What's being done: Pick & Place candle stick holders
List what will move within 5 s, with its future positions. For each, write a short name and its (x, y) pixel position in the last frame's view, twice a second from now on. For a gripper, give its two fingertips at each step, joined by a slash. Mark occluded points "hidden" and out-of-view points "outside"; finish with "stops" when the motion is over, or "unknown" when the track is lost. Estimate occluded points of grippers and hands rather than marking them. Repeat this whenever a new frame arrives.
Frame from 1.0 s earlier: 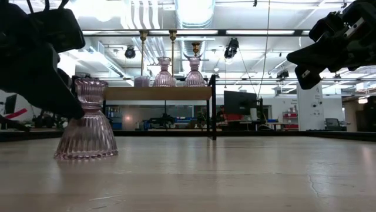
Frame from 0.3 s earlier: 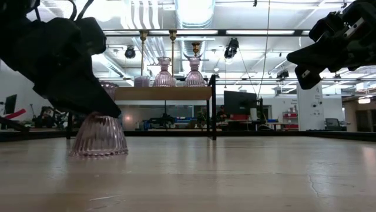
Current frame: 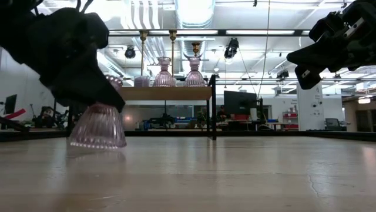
pink ribbed glass candlestick holder: (102, 114) (121, 74) (128, 58) (135, 66) (137, 71) stops
robot's left gripper: (120, 103)/(122, 96) (132, 69)/(136, 62) (134, 52)/(139, 48) (139, 64)/(145, 62) (142, 71)/(149, 70) (139, 71)/(146, 71) (138, 72)/(147, 71) (135, 63)/(146, 61) (138, 43)/(147, 37) (148, 9)/outside outside

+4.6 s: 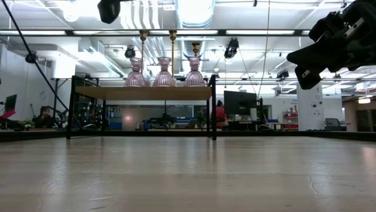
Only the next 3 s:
robot's left gripper: outside outside (88, 35)/(88, 34) (90, 51)/(90, 50) (92, 67)/(92, 66) stops

